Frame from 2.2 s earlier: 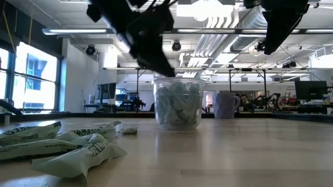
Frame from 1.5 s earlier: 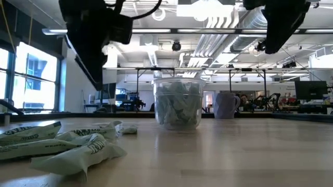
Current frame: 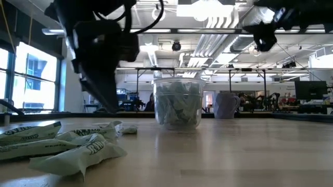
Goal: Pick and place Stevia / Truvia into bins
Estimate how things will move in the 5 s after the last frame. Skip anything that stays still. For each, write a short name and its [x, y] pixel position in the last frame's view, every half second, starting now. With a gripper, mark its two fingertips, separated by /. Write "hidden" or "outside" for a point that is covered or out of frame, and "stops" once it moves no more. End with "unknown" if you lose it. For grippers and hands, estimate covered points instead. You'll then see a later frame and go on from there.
crumpled pale green stevia packet: [122, 128] [131, 126] [134, 126] [134, 126] [134, 126] [134, 126] [131, 125] [124, 107] [151, 34] [170, 57] [91, 123]
robot's left gripper: [114, 115]/[116, 111] [104, 129]/[105, 127] [103, 129]/[105, 127] [108, 128]/[110, 125] [110, 127]/[112, 125] [135, 91]/[123, 95] [144, 115]/[123, 125] [89, 128]/[87, 129] [141, 40]/[141, 40] [160, 61]/[160, 61] [92, 89]/[87, 86]
robot's right gripper: [252, 4]/[240, 26] [255, 26]/[246, 46] outside/[250, 23] [262, 32]/[253, 52] [266, 46]/[258, 64] stops

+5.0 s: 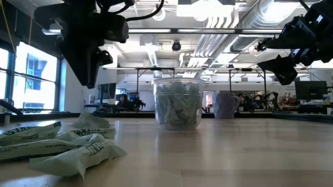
crumpled pale green stevia packet: [91, 123] [88, 123] [86, 124] [125, 107] [164, 90] [180, 83] [180, 83] [180, 83] [180, 85] stops
small pale green stevia packet: hidden hidden [73, 127] [75, 127] [77, 127] [78, 127] [99, 114] [158, 79] [181, 77] [181, 86] [181, 86]
robot's left gripper: [92, 89]/[87, 86] [108, 101]/[100, 97] [98, 134]/[96, 135] [170, 30]/[170, 30] [180, 76]/[181, 73] [96, 79]/[75, 73] [81, 132]/[69, 135] [173, 36]/[173, 36] [165, 59]/[164, 54] [48, 97]/[36, 86] [41, 116]/[40, 104]

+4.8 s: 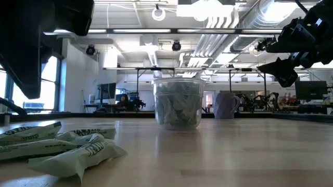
pale green stevia packet: [29, 134] [29, 134] [26, 133] [82, 99] [174, 55] [179, 72] [182, 86] stops
pale green stevia packet: [86, 136] [86, 136] [86, 136] [86, 136] [86, 136] [86, 136] [86, 136] [86, 136] [82, 135] [130, 96] [179, 62]
robot's left gripper: [35, 99]/[32, 85] [38, 131]/[43, 124] [33, 154]/[36, 154] [112, 91]/[113, 90] [189, 75]/[190, 74] [192, 75]/[196, 72] [146, 31]/[147, 23] [105, 107]/[101, 103] [102, 141]/[100, 145] [126, 93]/[126, 93] [190, 71]/[191, 71]

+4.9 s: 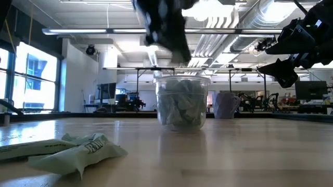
pale green stevia packet: [178, 57] [181, 81] stops
crumpled pale green stevia packet: [83, 140] [83, 140] [83, 140] [81, 140] [74, 139] [68, 139] [68, 139] [86, 100] [170, 72] [187, 70] [187, 75]
robot's left gripper: [190, 56]/[190, 56] [174, 33]/[182, 16] [101, 69]/[59, 50] [114, 151]/[96, 157] [121, 95]/[117, 94] [86, 107]/[50, 112] [84, 151]/[58, 157] [84, 110]/[83, 111] [187, 51]/[187, 51] [162, 22]/[163, 10] [74, 73]/outside

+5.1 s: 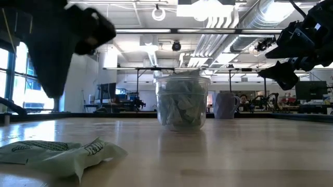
crumpled pale green stevia packet: [187, 76] [187, 76] [187, 77] [187, 77] [187, 79] [187, 79] [187, 79] [188, 79] [187, 80] [185, 81] [184, 82]
flat pale green stevia packet: [35, 151] [73, 132] [125, 107] [177, 82] [185, 76] [188, 74] [188, 74] [189, 74] [188, 75] [186, 76] [185, 77]
twisted pale green stevia packet: [77, 158] [77, 158] [77, 158] [77, 158] [77, 158] [77, 158] [77, 158] [121, 88] [149, 67] [166, 74] [178, 79]
robot's left gripper: [61, 96]/outside [70, 165]/[27, 186] [115, 114]/[114, 114] [191, 80]/[192, 80] [186, 23]/[195, 11] [131, 71]/[161, 50] [44, 175]/[92, 168] [130, 129]/[130, 129] [181, 23]/[182, 23] [186, 85]/[194, 83] outside
robot's right gripper: [266, 58]/[258, 75] [266, 60]/[258, 77] [266, 60]/[258, 77] [266, 60]/[258, 77] [266, 60]/[258, 76] [266, 60]/[258, 76] [266, 60]/[258, 76] [266, 60]/[258, 77] [266, 60]/[258, 77] [266, 60]/[258, 77] [264, 28]/[254, 48]

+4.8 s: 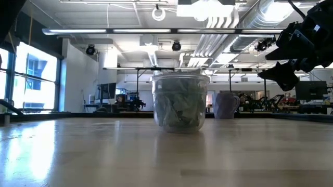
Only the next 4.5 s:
robot's left gripper: [198, 2]/outside outside [215, 17]/[217, 12] [107, 37]/[105, 32] [81, 49]/[77, 44] [86, 58]/[85, 55] stops
robot's right gripper: [265, 59]/[258, 75] [269, 36]/[259, 56] [270, 43]/[260, 62] stops

